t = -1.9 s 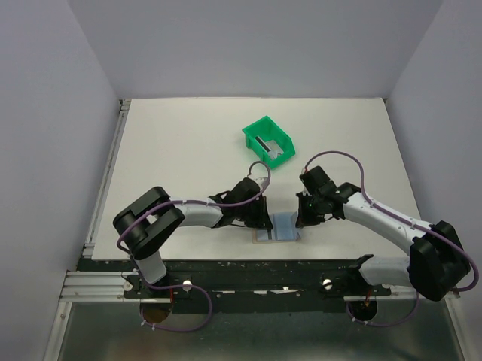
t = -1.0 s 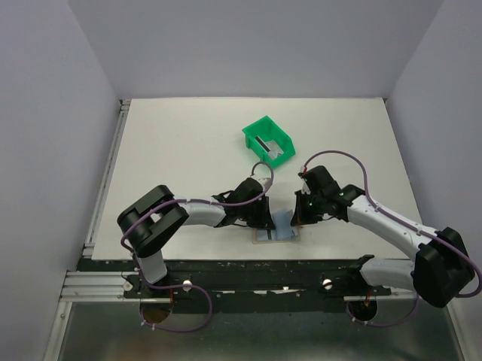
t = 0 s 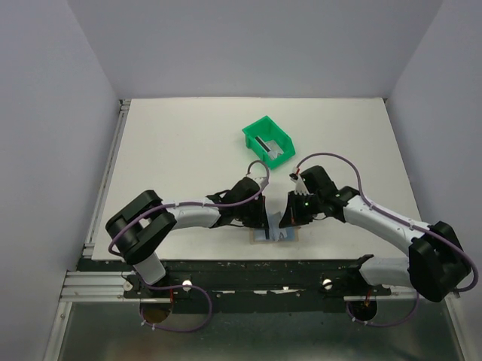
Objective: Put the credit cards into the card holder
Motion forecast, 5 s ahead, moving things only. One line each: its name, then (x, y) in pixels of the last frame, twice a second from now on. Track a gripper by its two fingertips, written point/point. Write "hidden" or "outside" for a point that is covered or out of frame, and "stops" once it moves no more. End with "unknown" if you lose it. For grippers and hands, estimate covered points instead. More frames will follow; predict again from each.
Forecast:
robot's left gripper: (270, 227)/(270, 227) (259, 230)/(259, 230) (253, 218)/(253, 218) (255, 219)/(255, 219) (252, 223)/(252, 223) stops

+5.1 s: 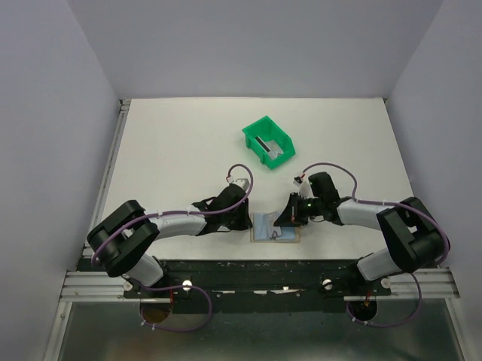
robot's right gripper: (274, 224)/(274, 224) (274, 225)/(274, 225) (268, 227)/(268, 227) (264, 230)/(269, 232) (268, 224)/(278, 226) (275, 227)/(280, 228) (275, 230)/(279, 231) (273, 230)/(277, 231) (277, 229)/(281, 230) (272, 230)/(276, 230) (272, 230)/(276, 231)

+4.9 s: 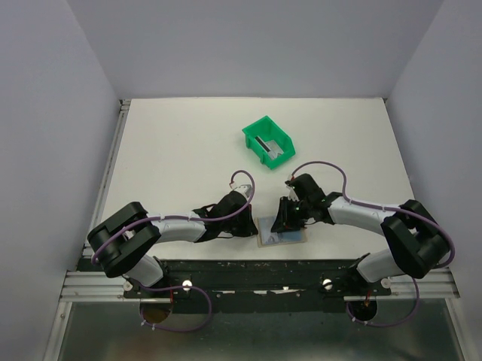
robot's left gripper: (258, 232)/(258, 232) (258, 232)/(258, 232) (258, 232)/(258, 232) (258, 232)/(258, 232) (254, 231)/(254, 231) (243, 180)/(250, 179) (248, 147)/(259, 142) (252, 144)/(264, 138) (251, 148)/(262, 142) (254, 148)/(260, 145) (255, 147)/(259, 146)
robot's right gripper: (271, 230)/(275, 231) (275, 226)/(279, 226) (273, 227)/(277, 228) (271, 226)/(274, 227) (278, 215)/(285, 215) (288, 208)/(297, 209) (293, 209)/(302, 211) (296, 213)/(305, 215) (297, 216)/(307, 218) stops

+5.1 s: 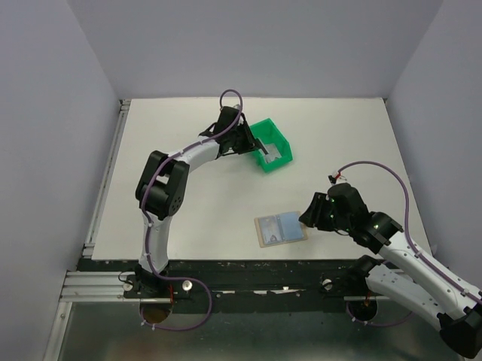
green plastic bin: (269, 145) (273, 164) (273, 172) (274, 174) (274, 176) stops
grey credit card with black stripe: (261, 146) (265, 164) (265, 171) (267, 173) (268, 176) stops
silver credit card: (271, 153) (274, 172) (274, 181) (275, 184) (275, 186) stops
robot's left gripper: (255, 148)/(258, 147) (256, 163)/(259, 162) (257, 172)/(261, 171) (258, 172)/(261, 172) (260, 175)/(262, 174) (258, 172)/(259, 172) (262, 177)/(263, 176) stops
robot's right gripper: (301, 218)/(310, 219) (300, 211)/(310, 212) (278, 182)/(286, 182) (265, 167)/(271, 167) (269, 167)/(274, 167) (271, 173)/(277, 173) (270, 175)/(278, 175) (272, 177)/(281, 177) (267, 177)/(275, 178) stops

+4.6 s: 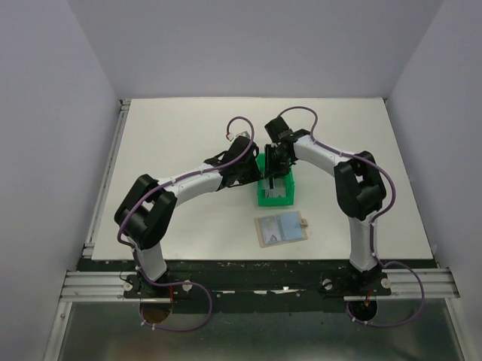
green plastic bin: (276, 180) (275, 179) (275, 179) (275, 179) (276, 180) (276, 180) (266, 169) (259, 160) (255, 155) stops
grey credit card with black stripe: (268, 178) (267, 178) (266, 178) (266, 177) (267, 171) (270, 163) (285, 165) (288, 183) (288, 193) (289, 177) (296, 164)
silver credit card: (276, 189) (275, 188) (275, 188) (275, 188) (276, 189) (276, 189) (267, 178) (261, 169) (258, 163) stops
robot's left gripper: (260, 177)/(261, 177) (260, 177)/(261, 177) (260, 177)/(261, 177) (260, 177)/(261, 177) (260, 177)/(261, 177) (260, 177)/(260, 177) (243, 160)/(244, 160) (240, 157)/(245, 154) (237, 144)/(246, 140) (237, 152)/(245, 150) (236, 151)/(243, 149)
robot's right gripper: (265, 177)/(273, 178) (264, 176)/(271, 176) (267, 176)/(270, 176) (263, 176)/(266, 177) (263, 178)/(263, 178) (269, 164)/(269, 164) (293, 168)/(293, 168) (294, 184)/(294, 184) (287, 200)/(287, 200) (286, 182)/(286, 182) (300, 163)/(300, 163)

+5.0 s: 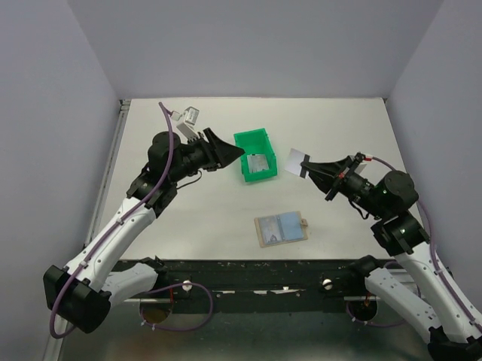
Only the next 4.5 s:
grey credit card with black stripe: (297, 163) (293, 181) (289, 198) (294, 208) (298, 217) (303, 220) (304, 222) (300, 221) (296, 221) (289, 220)
robot's left gripper: (236, 151)/(243, 150) (237, 155)/(245, 153) (236, 179)/(245, 177) (243, 212)/(252, 211) (247, 219)/(256, 219) (250, 221)/(259, 221) stops
robot's right gripper: (301, 163)/(301, 163) (304, 164)/(304, 164) (293, 198)/(293, 198) (297, 209)/(297, 209) (299, 217)/(299, 217) (308, 219)/(308, 219) (304, 221)/(304, 221) (300, 221)/(300, 221) (294, 221)/(294, 221) (284, 222)/(284, 222)

